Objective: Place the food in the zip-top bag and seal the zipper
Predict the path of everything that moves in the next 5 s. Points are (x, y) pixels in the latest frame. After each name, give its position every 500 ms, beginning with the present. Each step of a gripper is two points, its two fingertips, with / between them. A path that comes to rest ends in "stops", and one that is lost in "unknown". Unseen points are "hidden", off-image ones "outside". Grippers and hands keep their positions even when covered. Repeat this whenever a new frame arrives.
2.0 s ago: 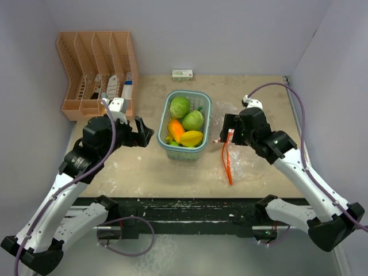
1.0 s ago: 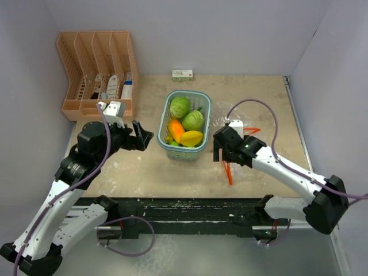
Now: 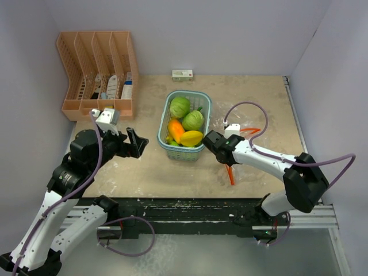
clear zip-top bag with orange zipper: (242, 158) (235, 146) (218, 128) (207, 125) (206, 124) (205, 124) (167, 119) (132, 126) (132, 138) (131, 143) (131, 144)
robot's left gripper: (128, 135)/(147, 140) (126, 137)/(146, 142) (157, 122)/(169, 130) (192, 127)/(203, 135) (189, 123)/(202, 128) (194, 122)/(194, 122) (147, 112)/(147, 112) (100, 120)/(100, 120) (114, 132)/(114, 132) (119, 135)/(119, 135) (118, 137)/(118, 137)
robot's right gripper: (229, 157)/(240, 158) (238, 148)/(238, 148) (221, 129)/(221, 129) (210, 125)/(210, 125) (209, 127)/(209, 127) (214, 127)/(214, 127) (204, 116)/(204, 116) (177, 131)/(189, 118) (174, 116)/(194, 110) (180, 103)/(199, 100) (170, 108)/(188, 105)

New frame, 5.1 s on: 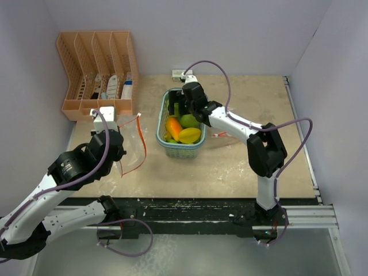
clear zip-top bag with orange zipper: (131, 144) (132, 146) (133, 146) (135, 145) (137, 145) (136, 143) (137, 144) (137, 150) (138, 156) (138, 162) (136, 163)
green cabbage: (177, 106) (178, 107) (169, 121) (159, 135) (150, 150) (147, 143) (142, 142) (141, 153) (140, 161) (139, 169) (138, 172)
robot's left gripper: (118, 137)/(118, 137) (120, 138)/(120, 138) (126, 140)/(126, 140) (127, 138)/(127, 138) (128, 138)/(128, 138) (131, 140)/(131, 140) (131, 142)/(131, 142) (134, 138)/(134, 138) (130, 145)/(130, 145) (127, 146)/(127, 146) (127, 148)/(127, 148)
robot's right gripper: (169, 108)/(187, 106) (176, 108)/(180, 108) (176, 119)/(182, 116) (157, 154)/(160, 148) (152, 154)/(154, 148) (145, 143)/(152, 138) (138, 145)/(148, 140) (138, 160)/(157, 147) (145, 146)/(165, 132) (172, 120)/(192, 115) (179, 118)/(198, 113)

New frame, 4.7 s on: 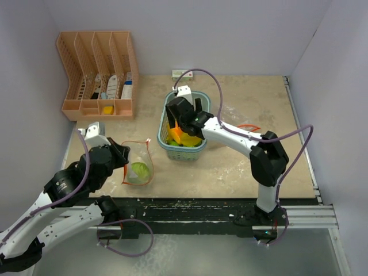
clear zip-top bag with orange zipper: (137, 163) (136, 163) (134, 163) (137, 159) (141, 155) (143, 155) (143, 155) (140, 158) (138, 162) (137, 164) (136, 164)
green cabbage: (139, 172) (138, 172) (137, 171) (137, 168) (138, 165) (141, 164) (143, 163) (138, 165) (133, 167) (130, 168) (128, 168)
green cabbage: hidden hidden (189, 115) (174, 143) (158, 161) (149, 153) (147, 151) (145, 158) (143, 165) (141, 169) (140, 169)
green chili pepper: hidden hidden (194, 122) (194, 122) (194, 122) (194, 122) (194, 122) hidden hidden hidden (185, 139)
robot's left gripper: (128, 147)/(128, 147) (126, 148)/(126, 148) (124, 150)/(124, 150) (130, 141)/(130, 141) (134, 139)/(134, 139) (132, 141)/(132, 141) (134, 142)/(134, 142) (130, 144)/(130, 144) (127, 146)/(127, 146) (124, 147)/(124, 147) (124, 148)/(124, 148)
robot's right gripper: (175, 119)/(194, 115) (184, 118)/(197, 116) (190, 113)/(194, 112) (182, 136)/(185, 133) (156, 154)/(158, 150) (152, 147)/(157, 144) (137, 153)/(156, 143) (161, 132)/(182, 126) (176, 134)/(195, 129) (184, 137)/(194, 134) (184, 123)/(196, 120)

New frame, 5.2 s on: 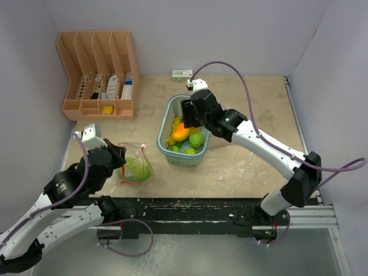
clear zip-top bag with orange zipper: (136, 164) (136, 164) (134, 165) (132, 166) (132, 165) (133, 165) (135, 164) (140, 160) (146, 156) stops
green cabbage: (127, 168) (127, 169) (127, 169) (124, 170) (124, 169) (124, 169) (125, 169) (129, 168) (135, 166) stops
green cabbage: (140, 170) (140, 170) (138, 170) (136, 171) (136, 171) (136, 170) (138, 170) (144, 167) (152, 163) (154, 162) (156, 160)
bumpy green custard apple: (196, 140) (196, 142) (196, 143) (200, 144) (201, 143) (200, 143) hidden (179, 127) (164, 149) (165, 153) (165, 157)
light blue plastic basket: (185, 130) (185, 130) (185, 130) (189, 131) (191, 130) (192, 131) (193, 131) (193, 131) (194, 130) stops
orange mango: (182, 132) (186, 125) (189, 128) hidden hidden hidden hidden hidden (193, 126) hidden hidden
yellow starfruit: (192, 129) (188, 131) (190, 131) hidden hidden hidden hidden (204, 140) hidden hidden hidden
robot's left gripper: (124, 147)/(124, 147) (123, 148)/(123, 148) (122, 148)/(122, 148) (119, 149)/(119, 149) (119, 148)/(119, 148) (121, 147)/(121, 147) (122, 147)/(122, 147) (135, 141)/(135, 141) (146, 137)/(146, 137) (141, 137)/(141, 137) (146, 140)/(146, 140)
robot's right gripper: (184, 118)/(196, 115) (185, 121)/(204, 115) (182, 137)/(198, 129) (183, 152)/(198, 143) (189, 147)/(204, 138) (193, 152)/(204, 146) (188, 138)/(199, 133) (178, 139)/(187, 132) (160, 166)/(164, 157) (158, 172)/(162, 164) (152, 155)/(166, 144)

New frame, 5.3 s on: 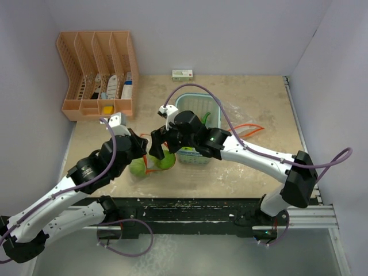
clear zip-top bag with orange zipper: (149, 158) (144, 155) (140, 155) (139, 156) (140, 155) (142, 151) (139, 153) (138, 154) stops
green cabbage: (138, 167) (132, 161) (129, 158) (131, 156) (129, 156) (156, 153) (134, 166) (131, 167) (129, 167) stops
green cabbage: (158, 159) (148, 158) (141, 158) (140, 158) (141, 157) (149, 159) (136, 163) stops
bumpy green custard apple: (165, 160) (155, 163) (149, 165) (146, 167) (148, 166) (138, 162) (137, 164) (141, 162) (145, 161) (148, 159) (148, 163)
robot's left gripper: (146, 139)/(146, 139) (133, 134)/(133, 134) (133, 133)/(133, 133) (133, 133)/(133, 133) (133, 133)/(133, 133) (123, 142)/(123, 142) (118, 142)/(118, 142) (135, 140)/(135, 140) (125, 140)/(125, 140) stops
robot's right gripper: (150, 152)/(165, 141) (164, 153)/(180, 142) (158, 155)/(172, 147) (152, 153)/(162, 148) (154, 156)/(154, 156) (148, 130)/(148, 130) (154, 139)/(154, 139) (156, 131)/(158, 130) (156, 141)/(169, 134) (154, 163)/(167, 157) (156, 164)/(165, 161)

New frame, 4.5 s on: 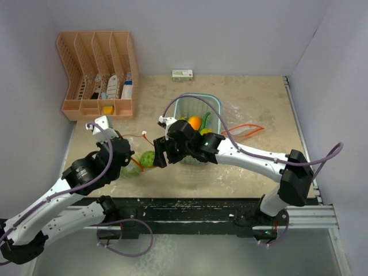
clear zip-top bag with orange zipper: (137, 155) (137, 157) (137, 156) (137, 156) (137, 156) (137, 152) (137, 146) (139, 141) (141, 136) (145, 136) (143, 150)
green cabbage: (127, 167) (127, 167) (126, 167) (125, 167) (124, 167) (131, 165) (141, 160) (144, 156) (147, 151) (150, 146) (140, 160)
green cabbage: (135, 164) (135, 164) (135, 163) (134, 163) (134, 163) (137, 161) (142, 157) (145, 153) (148, 149) (151, 144) (144, 156)
bumpy green custard apple: (148, 159) (148, 163) (149, 163) (148, 163) (147, 162) (144, 160) (141, 156) (144, 152) (148, 148) (151, 144) (141, 161)
robot's left gripper: (126, 140)/(126, 140) (125, 140)/(125, 140) (124, 140)/(124, 140) (123, 140)/(123, 140) (123, 139)/(123, 139) (121, 142)/(121, 142) (124, 145)/(124, 145) (122, 132)/(122, 132) (130, 144)/(130, 144) (135, 136)/(135, 136) (133, 130)/(133, 130)
robot's right gripper: (154, 163)/(167, 157) (156, 165)/(164, 161) (157, 164)/(164, 160) (158, 163)/(165, 161) (159, 163)/(161, 162) (150, 144)/(150, 144) (150, 136)/(150, 136) (152, 128)/(152, 128) (154, 136)/(154, 136) (154, 124)/(161, 122) (157, 155)/(172, 140)

